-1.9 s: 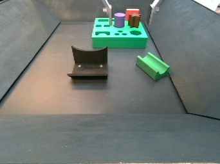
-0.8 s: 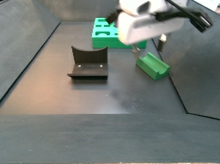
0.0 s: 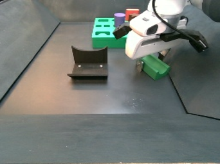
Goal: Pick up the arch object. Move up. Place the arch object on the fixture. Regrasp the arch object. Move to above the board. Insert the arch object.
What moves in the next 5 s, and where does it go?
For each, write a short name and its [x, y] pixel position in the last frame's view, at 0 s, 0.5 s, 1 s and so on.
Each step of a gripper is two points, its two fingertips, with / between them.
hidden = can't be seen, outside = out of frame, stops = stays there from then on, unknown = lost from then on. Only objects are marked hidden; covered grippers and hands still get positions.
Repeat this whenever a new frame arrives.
green arch block: [153, 66] [153, 66] [154, 66] [156, 60] [158, 54] [161, 41] [166, 25] [160, 18] [151, 13] [140, 9] [125, 10]
gripper: [140, 70]/[158, 63] [144, 68]/[152, 65] [145, 68]/[153, 65] [146, 65]/[154, 63] [148, 56]/[157, 53] [150, 46]/[159, 43] [154, 31]/[164, 29] [155, 17]/[166, 16] [141, 14]/[154, 15] [129, 13]/[142, 13] [116, 13]/[129, 14]

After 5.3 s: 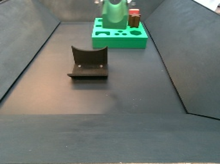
green arch block: [115, 12] [99, 16] [93, 28] [89, 41] [89, 55] [88, 58] stops
gripper: [107, 15]/[120, 16] [92, 15]/[105, 16] [81, 15]/[94, 16] [83, 37]/[95, 36] [83, 54]/[94, 54] [83, 54]/[94, 54] [74, 46]/[99, 46] [70, 26]/[99, 26] [71, 6]/[100, 4] stops

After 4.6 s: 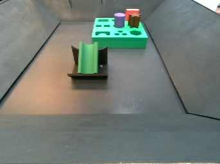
green arch block: [88, 58] [88, 58] [88, 58] [88, 58] [88, 58] [88, 58] [88, 58] [88, 58] [88, 58] [90, 53] [91, 37]
gripper: [72, 6]/[101, 3] [72, 7]/[101, 4] [72, 7]/[102, 4] [72, 5]/[103, 4] [72, 5]/[103, 2] [75, 18]/[104, 16] [77, 39]/[104, 37] [79, 54]/[104, 52] [78, 56]/[103, 54] [85, 52]/[96, 51] [85, 38]/[98, 38]

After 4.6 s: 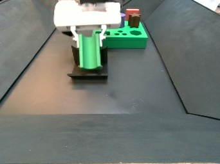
green arch block: [90, 52] [91, 34] [92, 16] [93, 5] hidden hidden hidden hidden hidden [101, 15] [100, 20]
gripper: [85, 49]/[97, 49] [85, 33]/[99, 33] [86, 10]/[101, 10] outside outside outside outside outside outside [96, 12]/[106, 11] [95, 17]/[104, 17]

